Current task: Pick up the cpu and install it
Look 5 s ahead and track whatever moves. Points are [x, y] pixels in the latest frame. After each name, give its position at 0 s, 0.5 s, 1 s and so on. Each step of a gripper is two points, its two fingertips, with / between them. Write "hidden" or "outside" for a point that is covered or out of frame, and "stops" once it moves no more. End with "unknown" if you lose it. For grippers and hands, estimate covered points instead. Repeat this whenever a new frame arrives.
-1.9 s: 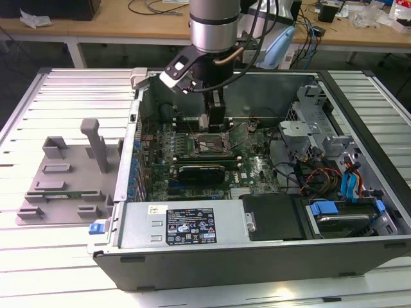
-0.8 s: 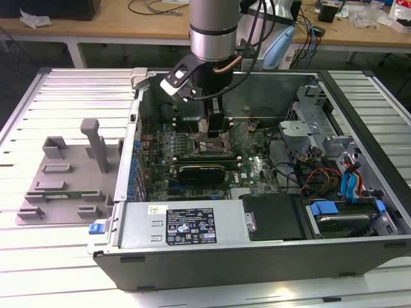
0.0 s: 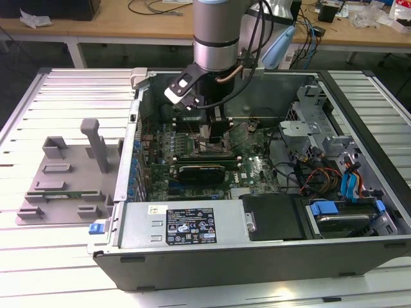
silver CPU chip: [210, 132] [210, 134] [210, 135] [209, 137] [209, 138] stops
gripper: [214, 143]/[212, 129] [214, 144]/[212, 130] [214, 145]/[211, 131] [213, 147]/[211, 134] [213, 148]/[210, 135] [212, 150]/[210, 137] stops

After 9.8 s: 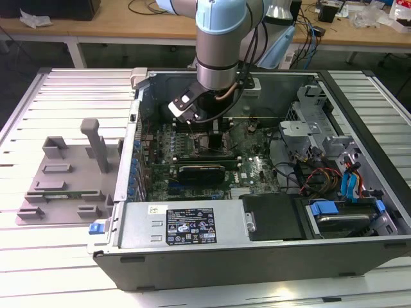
gripper: [214, 152]/[212, 137] [214, 150]/[213, 135] [214, 150]/[213, 135] [213, 144]/[213, 142] [213, 143]/[213, 143] [212, 142]/[212, 142] [212, 144]/[212, 143] [212, 142]/[212, 142] [213, 132]/[213, 131] stops

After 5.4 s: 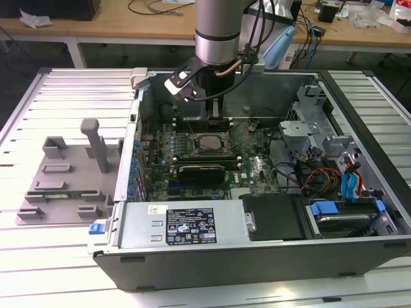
gripper: [213, 130]/[213, 130] [213, 129]/[213, 129] [213, 125]/[213, 125] [214, 124]/[214, 124] [217, 124]/[217, 123] [223, 123]/[223, 123] [230, 123]/[230, 123] [235, 123]/[235, 123] [244, 123]/[244, 123] [257, 125]/[257, 125] [255, 130]/[255, 130]

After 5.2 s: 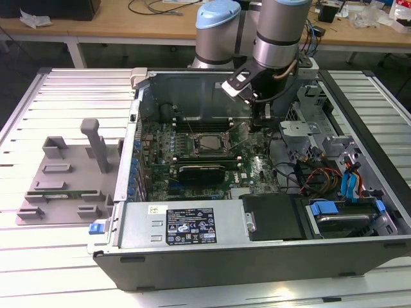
metal CPU retention frame: [238, 135] [238, 135] [234, 134] [229, 133] [223, 134] [213, 141] stops
gripper: [255, 130]/[255, 130] [255, 131]/[255, 131] [251, 131]/[251, 131] [243, 131]/[243, 131] [234, 132]/[234, 131] [229, 132]/[229, 132] [227, 132]/[227, 132] [222, 133]/[222, 132] [215, 134]/[215, 134] stops

